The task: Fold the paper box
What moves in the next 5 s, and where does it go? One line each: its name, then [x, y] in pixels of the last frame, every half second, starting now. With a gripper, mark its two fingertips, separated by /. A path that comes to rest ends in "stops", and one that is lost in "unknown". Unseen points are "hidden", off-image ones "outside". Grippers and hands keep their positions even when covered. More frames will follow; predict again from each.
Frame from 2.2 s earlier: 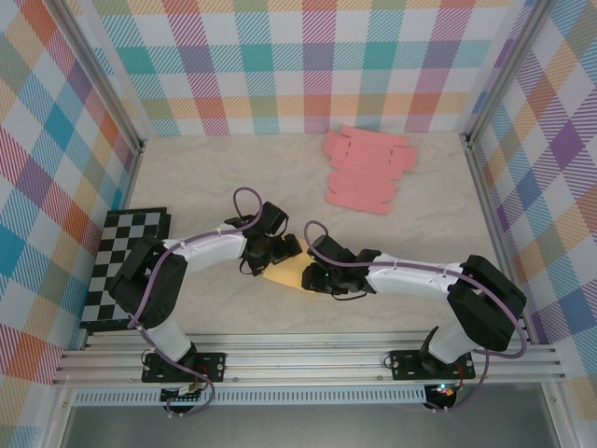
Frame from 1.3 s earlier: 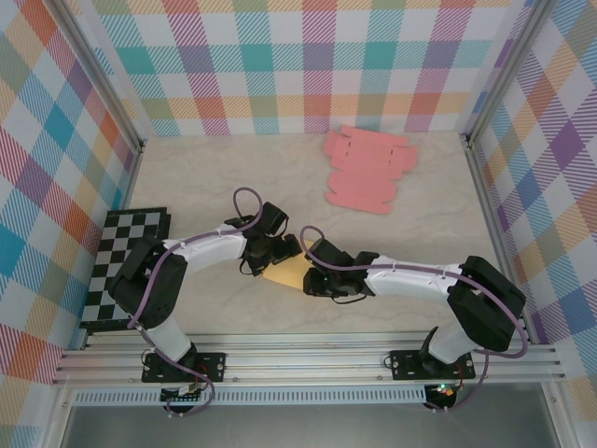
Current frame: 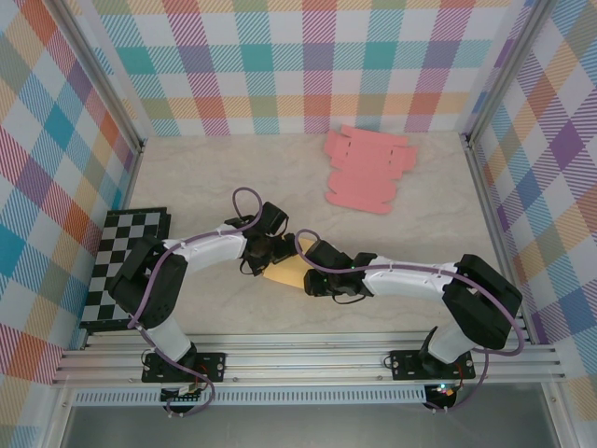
yellow paper box: [296, 267] [296, 266] [297, 262] [298, 256] [298, 250] [299, 248] [301, 245] [303, 248] [304, 253] stops
robot's left gripper: [268, 267]/[294, 254] [267, 267]/[294, 253] [268, 265]/[294, 252] [268, 262]/[294, 249] [269, 258]/[295, 244] [272, 256]/[297, 242] [272, 256]/[297, 242] [274, 256]/[298, 241] [274, 259]/[299, 243] [258, 252]/[288, 243] [294, 226]/[316, 228]
robot's right gripper: [309, 285]/[318, 284] [310, 286]/[318, 284] [314, 281]/[322, 278] [316, 277]/[324, 270] [317, 270]/[326, 262] [320, 259]/[331, 252] [316, 258]/[329, 252] [317, 251]/[333, 246] [326, 254]/[339, 254] [336, 263]/[346, 265] [335, 273]/[336, 274]

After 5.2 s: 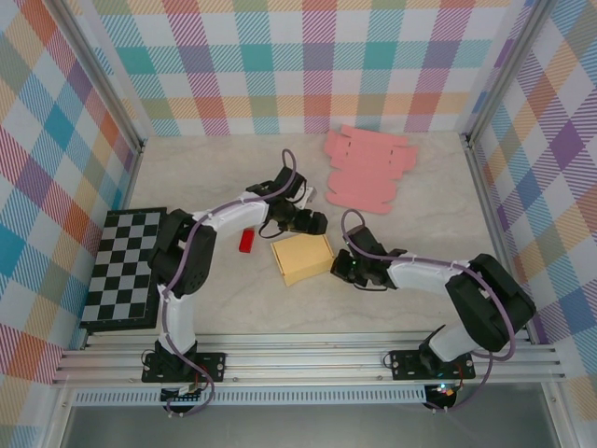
robot's left gripper: [302, 228]/[323, 230] [312, 235]/[329, 236] [316, 234]/[331, 233] [308, 238]/[326, 235] [277, 245]/[299, 239] [287, 259]/[308, 255] [284, 266]/[306, 260] [285, 270]/[306, 262] [283, 267]/[305, 259] [289, 263]/[310, 254] [269, 242]/[293, 234]
robot's right gripper: [334, 269]/[334, 270] [335, 263]/[336, 263] [337, 259]/[337, 259] [352, 249]/[354, 250] [343, 277]/[344, 278] [317, 292]/[318, 293] [316, 299]/[318, 300] [310, 299]/[312, 300] [307, 295]/[309, 296] [315, 289]/[317, 290] [329, 279]/[338, 282]

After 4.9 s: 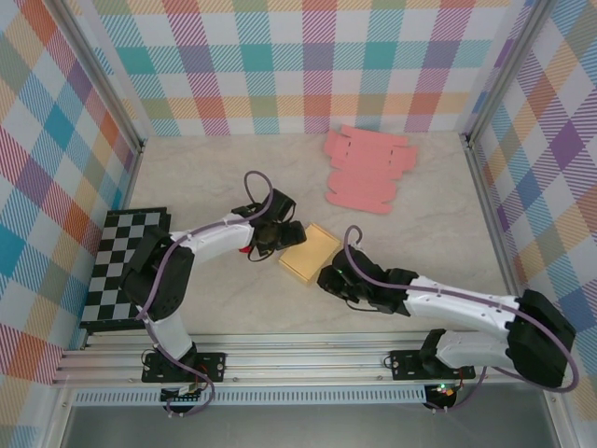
yellow paper box: [310, 253] [312, 254] [314, 239] [316, 224] [302, 203] [269, 189] [250, 187] stops
pink paper box blank: [368, 169] [368, 169] [368, 168] [368, 167] [369, 164] [371, 166] [371, 166] [370, 170] [365, 190] [359, 210] [357, 229]
robot's left gripper: [274, 246]/[298, 238] [262, 269]/[290, 257] [286, 272]/[307, 256] [297, 249]/[314, 237] [283, 199]/[299, 189] [242, 188]/[258, 176] [220, 188]/[239, 175] [199, 181]/[220, 165] [239, 199]/[263, 188] [238, 215]/[263, 205] [263, 234]/[287, 228]
robot's right gripper: [321, 277]/[327, 280] [342, 236]/[361, 236] [320, 238]/[336, 231] [331, 227]/[343, 225] [318, 201]/[329, 202] [277, 187]/[288, 188] [265, 186]/[279, 187] [330, 160]/[347, 160] [348, 193]/[364, 192] [345, 234]/[361, 230] [338, 298]/[354, 293]

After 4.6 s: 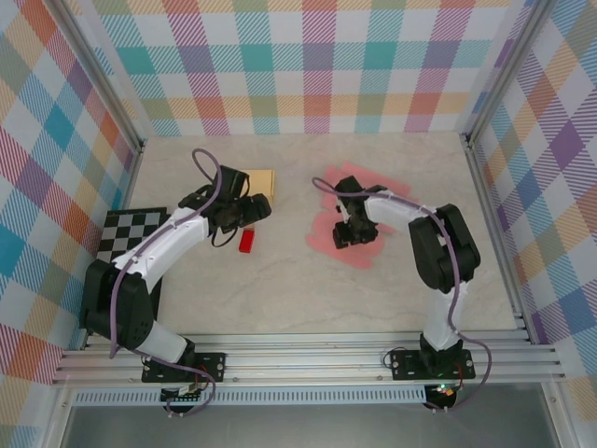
pink paper box blank: [358, 214] [356, 233] [354, 248] [347, 241] [322, 222] [321, 222] [319, 223] [318, 224] [315, 228] [316, 244] [322, 260]
robot's left gripper: [239, 220]/[264, 210] [274, 235]/[298, 231] [307, 213]/[329, 215] [325, 217]/[325, 217] [290, 198]/[290, 198] [281, 200]/[282, 201] [283, 201]/[283, 201] [285, 204]/[285, 204] [274, 199]/[284, 205] [232, 209]/[253, 216] [266, 206]/[285, 222]
robot's right gripper: [341, 245]/[357, 241] [339, 302]/[355, 298] [347, 280]/[365, 276] [358, 252]/[381, 247] [337, 199]/[349, 177] [343, 196]/[348, 171] [348, 189]/[353, 165] [346, 188]/[348, 171] [349, 187]/[349, 187] [347, 201]/[347, 201] [342, 212]/[342, 211]

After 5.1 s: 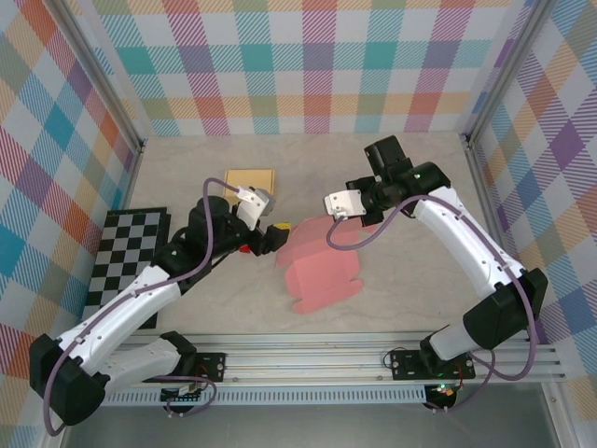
robot's left gripper: [272, 209]/[290, 225] [288, 208]/[302, 227] [291, 220]/[301, 241] [302, 219]/[309, 234] [305, 226]/[305, 228] [247, 225]/[269, 234] [246, 263]/[266, 265] [266, 258]/[283, 264] [270, 258]/[285, 265] [271, 258]/[286, 266] [281, 258]/[294, 265]

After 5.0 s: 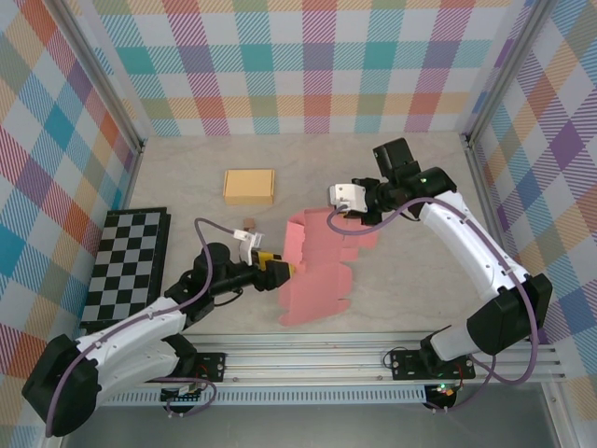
pink paper box blank: [321, 261] [316, 259] [315, 260] [327, 273] [332, 274] [330, 264] stops
robot's left gripper: [281, 258]/[294, 265] [292, 256]/[295, 257] [268, 247]/[285, 254] [243, 239]/[263, 245] [261, 257]/[278, 263] [267, 264]/[283, 271] [265, 254]/[282, 261] [245, 257]/[261, 259] [261, 259]/[277, 264] [269, 254]/[284, 261] [247, 258]/[265, 262]
robot's right gripper: [340, 211]/[340, 211] [338, 211]/[338, 210] [338, 211]/[338, 210] [341, 228]/[341, 227] [332, 225]/[332, 224] [330, 226]/[330, 226] [330, 222]/[330, 222] stops

